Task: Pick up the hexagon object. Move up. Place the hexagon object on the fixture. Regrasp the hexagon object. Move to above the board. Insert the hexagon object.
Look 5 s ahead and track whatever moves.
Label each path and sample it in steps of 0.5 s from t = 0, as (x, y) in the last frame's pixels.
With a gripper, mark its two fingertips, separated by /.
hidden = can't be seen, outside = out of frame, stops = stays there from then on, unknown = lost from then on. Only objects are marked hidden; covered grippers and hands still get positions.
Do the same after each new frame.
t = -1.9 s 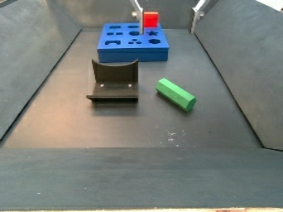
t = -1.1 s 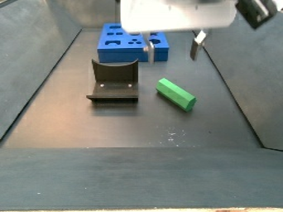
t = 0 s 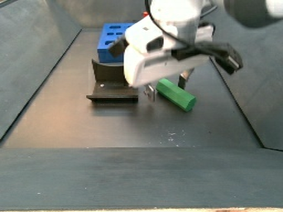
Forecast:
green hexagonal peg: (176, 94) (171, 96) (174, 96) (172, 94) (174, 83) (179, 60) (183, 37) hidden hidden hidden (111, 17)
gripper: (154, 102)/(180, 92) (160, 103)/(176, 96) (165, 101)/(177, 96) (164, 100)/(176, 95) (165, 87)/(177, 83) (167, 68)/(180, 64) (171, 41)/(186, 37) (149, 4)/(166, 4) outside outside (106, 18)/(124, 20)

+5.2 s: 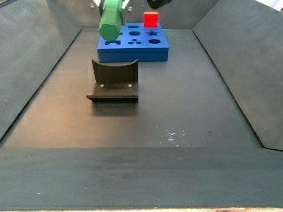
green hexagonal peg: (111, 17) (113, 17) (114, 29) (114, 54) (114, 68) (114, 73) stops
gripper: (103, 20)/(121, 22) (105, 19)/(122, 20) (106, 29)/(123, 30) (107, 58)/(122, 57) (99, 73)/(129, 72) (94, 54)/(128, 52) (91, 31)/(127, 29) (94, 5)/(130, 2) (93, 8)/(129, 4) stops

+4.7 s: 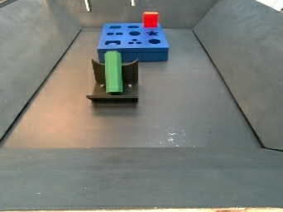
green hexagonal peg: (114, 73) (114, 73) (114, 73) (114, 73) (114, 73) (114, 73) (114, 73) (115, 73) (112, 66) (104, 44) (96, 19)
gripper: (92, 10)/(130, 6) (93, 8)/(131, 6) (93, 6)/(132, 4) (92, 6)/(132, 3) (96, 23)/(134, 19) (99, 47)/(134, 44) (101, 65)/(133, 63) (101, 69)/(133, 66) (105, 59)/(120, 58) (95, 33)/(111, 32) (87, 5)/(105, 5)

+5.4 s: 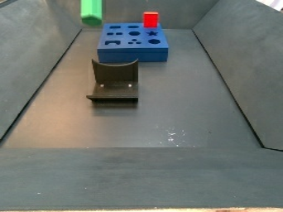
green hexagonal peg: (92, 0) hidden hidden hidden hidden hidden (158, 5) (155, 19) (155, 22) (155, 26) (155, 26)
gripper: outside outside outside outside outside outside outside (149, 15)/(161, 15) (149, 18)/(161, 18) (149, 22)/(161, 22) (149, 22)/(161, 22)

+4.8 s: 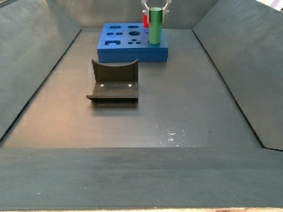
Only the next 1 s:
green hexagonal peg: (155, 26) (156, 27) (155, 36)
gripper: (149, 22)/(161, 22) (149, 23)/(161, 24) (149, 33)/(160, 34)

